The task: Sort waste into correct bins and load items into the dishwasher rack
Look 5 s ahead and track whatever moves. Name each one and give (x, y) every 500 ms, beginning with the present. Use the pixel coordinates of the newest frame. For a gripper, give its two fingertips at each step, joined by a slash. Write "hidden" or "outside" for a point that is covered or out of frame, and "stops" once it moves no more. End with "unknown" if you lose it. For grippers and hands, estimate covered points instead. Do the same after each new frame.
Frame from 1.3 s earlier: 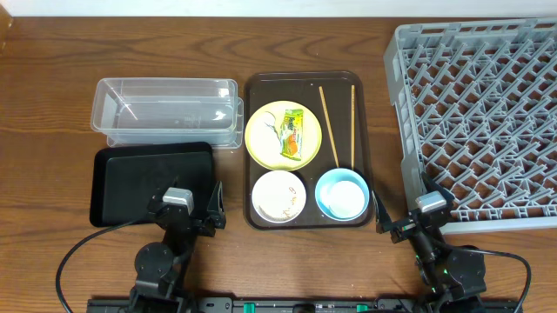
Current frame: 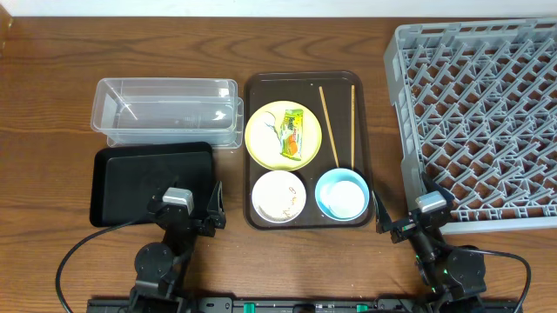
white cup: (346, 199) (346, 199) (346, 199) (346, 199) (346, 199) (346, 199) (346, 199) (346, 199) (346, 201) (333, 184) (315, 155)
robot's left gripper: (178, 177)/(218, 182) (178, 177)/(218, 182) (178, 177)/(218, 182) (179, 177)/(219, 182) (185, 169)/(226, 180) (216, 146)/(253, 153) (271, 169)/(304, 176) (321, 192)/(344, 202) (330, 197)/(331, 197) (305, 148)/(306, 148) (288, 142)/(288, 142)
robot's right gripper: (375, 191)/(420, 175) (375, 191)/(420, 175) (375, 191)/(420, 175) (375, 191)/(420, 175) (378, 193)/(421, 175) (372, 173)/(416, 163) (410, 151)/(451, 168) (415, 158)/(455, 178) (414, 159)/(454, 178) (399, 154)/(436, 159) (351, 181)/(356, 134)

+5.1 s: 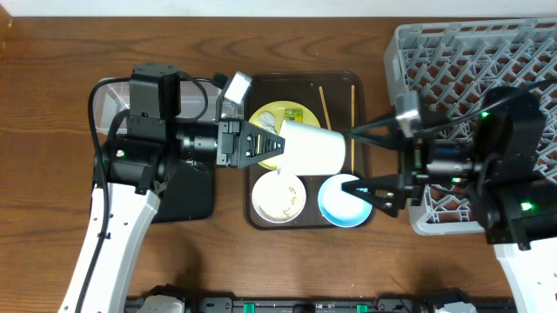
white cup: (312, 149) (358, 151) (405, 153) (452, 156) (449, 177) (447, 186) stops
white bowl: (278, 197) (278, 197) (278, 197) (278, 197) (278, 197) (278, 197) (278, 197) (278, 197) (278, 197) (270, 193) (248, 185)
yellow plate: (283, 136) (283, 136) (283, 136) (283, 136) (283, 136) (283, 136) (283, 136) (283, 136) (283, 136) (284, 132) (286, 124)
rice and food scraps: (279, 198) (279, 198) (279, 198) (279, 198) (279, 198) (279, 198) (279, 198) (279, 198) (279, 198) (271, 195) (248, 188)
robot's left gripper: (289, 146)/(289, 146) (288, 148)/(288, 148) (288, 148)/(289, 150) (287, 148)/(289, 150) (287, 148)/(289, 150) (288, 148)/(289, 150) (286, 148)/(290, 149) (272, 178)/(301, 183) (290, 177)/(313, 178) (301, 190)/(303, 190) (292, 183)/(293, 183)
robot's right gripper: (341, 185)/(344, 135) (313, 173)/(314, 139) (339, 152)/(345, 130) (447, 163)/(471, 174) (453, 173)/(476, 186) (437, 160)/(464, 173) (429, 149)/(457, 160) (417, 150)/(449, 157) (414, 155)/(445, 163) stops

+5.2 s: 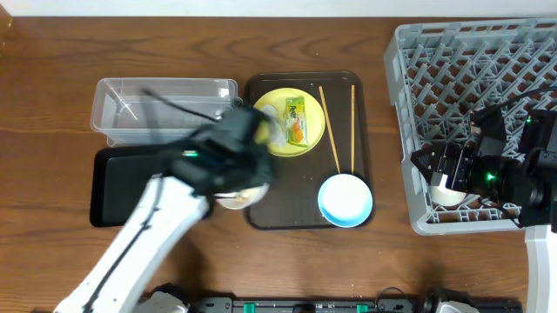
white bowl: (241, 183) (198, 177) (193, 172) (188, 166) (184, 167) (185, 169) (211, 178) (252, 188) (270, 196) stops
rice and food scraps: (241, 185) (189, 185) (182, 187) (175, 189) stops
robot's left gripper: (264, 172)/(265, 172) (202, 166)/(202, 166) (178, 152)/(178, 152) (177, 154)/(177, 154) (175, 157)/(175, 157) (173, 159)/(173, 159) (201, 168)/(201, 168) (268, 179)/(269, 179) (287, 196)/(296, 197) (275, 132)/(306, 138) (264, 126)/(291, 130)

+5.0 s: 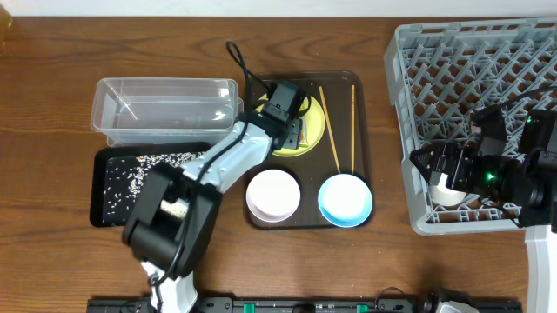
green snack wrapper: (296, 122) (294, 124) (293, 124) (293, 124) (293, 124) (295, 126) (296, 127) hidden hidden (251, 82) hidden
robot's left gripper: (265, 126)/(290, 131) (271, 138)/(272, 138) (214, 98)/(223, 96) (246, 108)/(273, 107) (279, 135)/(298, 136) (289, 141)/(290, 141) (281, 115)/(289, 115) (275, 136)/(304, 140) (286, 138)/(287, 138) (217, 108)/(218, 108) (190, 113)/(223, 110)

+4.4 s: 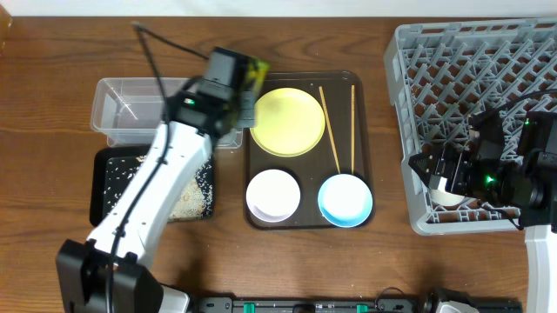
green snack wrapper: (251, 82) hidden hidden hidden hidden (207, 117) stops
robot's left gripper: (236, 106)/(237, 106) (184, 119)/(216, 115) (222, 120)/(256, 122) (216, 123)/(260, 130) (206, 127)/(254, 134) (157, 144)/(205, 145) (168, 174)/(209, 176) (165, 178)/(206, 178) stops
robot's right gripper: (412, 160)/(445, 169) (412, 160)/(445, 169) (412, 160)/(450, 169) (413, 159)/(452, 169) (413, 159)/(452, 169) (413, 159)/(452, 169) (413, 159)/(452, 169) (413, 159)/(452, 169) (413, 159)/(452, 170) (349, 158)/(383, 156) (335, 143)/(351, 143)

